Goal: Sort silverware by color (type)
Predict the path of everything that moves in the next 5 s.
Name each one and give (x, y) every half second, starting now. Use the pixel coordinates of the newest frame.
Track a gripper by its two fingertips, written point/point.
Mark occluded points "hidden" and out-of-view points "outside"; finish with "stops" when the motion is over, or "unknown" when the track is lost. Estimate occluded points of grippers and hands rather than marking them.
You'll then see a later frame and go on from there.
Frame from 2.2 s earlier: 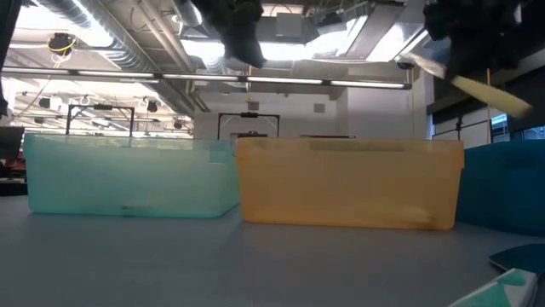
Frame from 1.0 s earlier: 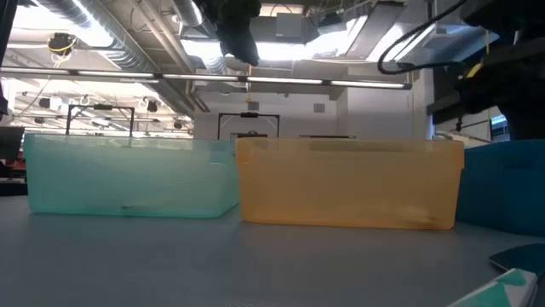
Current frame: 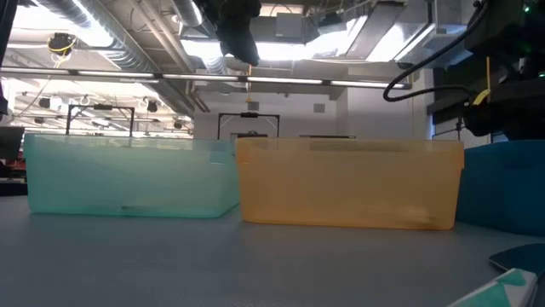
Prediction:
robot's left gripper: (257, 65)/(258, 59) (257, 65)/(258, 59) (256, 65)/(258, 59) (239, 46)/(240, 38) outside outside (9, 13)/outside outside outside outside outside
robot's right gripper: outside (534, 198)/(535, 198) (529, 196)/(534, 200) (527, 196)/(533, 200) (526, 196)/(532, 199) (518, 195)/(524, 198) (511, 192)/(517, 196) stops

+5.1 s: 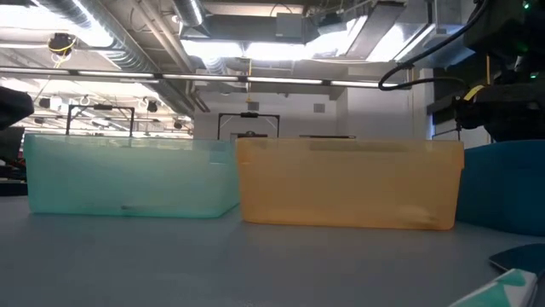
utensil with green and white handle: hidden hidden hidden hidden hidden hidden hidden hidden hidden (210, 78) (229, 62)
robot's left gripper: outside outside outside outside outside outside outside (44, 89)/(33, 89) (164, 84)/(158, 86) (202, 87)/(198, 89) (221, 69)/(217, 72)
robot's right gripper: (507, 192)/(513, 195) (507, 192)/(513, 195) (507, 192)/(513, 195) (507, 192)/(513, 195) (506, 191)/(511, 195) (511, 191)/(516, 195) (467, 127)/(471, 135) (387, 23)/(389, 39) outside/(339, 11) outside/(269, 12) (250, 21)/(256, 41)

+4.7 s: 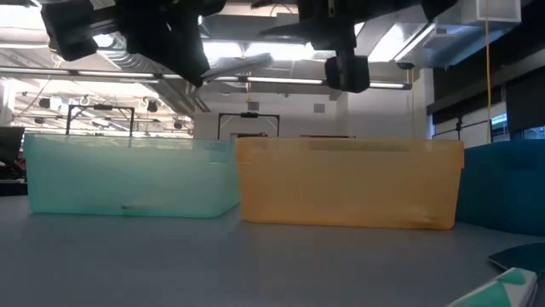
utensil with green and white handle: (216, 73) (235, 56) (250, 47) (257, 48) (258, 52) (259, 58) (298, 99) (347, 130) (371, 138) hidden hidden
robot's left gripper: (207, 83)/(203, 85) (226, 64)/(222, 66) (240, 56)/(237, 59) (245, 61)/(241, 64) (246, 60)/(241, 64) (252, 47)/(239, 57) (223, 9)/(211, 14) (143, 54)/(124, 51) (56, 32)/(18, 11) outside outside
robot's right gripper: (255, 7)/(261, 28) (250, 25)/(257, 45) (256, 24)/(263, 45) (261, 39)/(263, 44) (264, 50)/(265, 51) (263, 57)/(263, 58) (305, 93)/(306, 93) (363, 136)/(363, 137) (376, 160)/(377, 160) (363, 185)/(365, 186) (365, 190)/(366, 190)

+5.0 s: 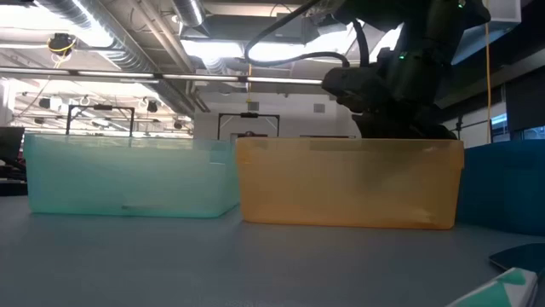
utensil with green and white handle: hidden hidden hidden hidden hidden hidden hidden hidden hidden (21, 89) (60, 41)
robot's left gripper: outside outside outside outside outside outside outside outside outside outside (45, 61)/(39, 59)
robot's right gripper: (365, 190)/(366, 190) (364, 190)/(366, 190) (358, 187)/(372, 192) (358, 187)/(372, 192) (357, 187)/(371, 192) (349, 181)/(362, 188) (333, 155)/(344, 165) (316, 133)/(327, 145) (280, 73)/(289, 92) (245, 24)/(254, 48) (242, 32)/(252, 57)

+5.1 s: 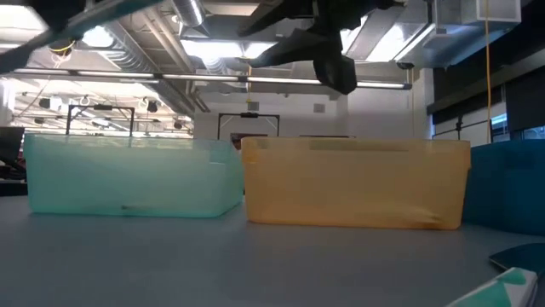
utensil with green and white handle: (70, 29) (137, 33) (166, 38) (195, 42) (224, 46) (223, 47) (223, 47) (236, 59) (276, 74) (338, 89) (362, 121)
robot's left gripper: (60, 40)/(55, 37) (136, 37)/(133, 36) (186, 67)/(183, 68) (214, 53)/(211, 55) (222, 53)/(220, 55) (224, 51)/(218, 56) (235, 43)/(220, 53) (223, 16)/(207, 29) (164, 25)/(149, 32) (119, 31)/(107, 30) (115, 66)/(102, 65)
robot's right gripper: (242, 36)/(252, 62) outside/(228, 12) (222, 2)/(232, 30) (228, 18)/(239, 44) (230, 20)/(238, 42) (240, 46)/(241, 48) (240, 45)/(240, 46) (249, 62)/(249, 63) (292, 67)/(292, 68) (359, 94)/(359, 94) (376, 131)/(376, 132)

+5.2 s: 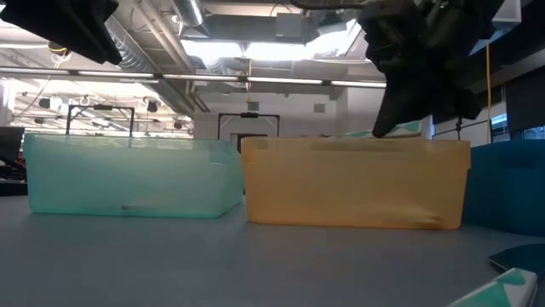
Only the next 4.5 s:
orange plastic bin: (355, 182) (359, 182) (364, 182) stops
robot's left gripper: (117, 63)/(104, 61) (119, 60)/(105, 58) (120, 60)/(105, 58) (119, 60)/(105, 58) (120, 60)/(105, 59) (120, 59)/(105, 59) (120, 60)/(105, 59) (120, 59)/(106, 58) (123, 53)/(109, 51) (123, 52)/(109, 50)
robot's right gripper: (381, 138)/(381, 138) (377, 171)/(377, 171) (373, 192)/(374, 192) (366, 188)/(370, 191) (362, 187)/(375, 193) (338, 160)/(352, 168) (291, 72)/(300, 86) outside/(316, 2) outside outside

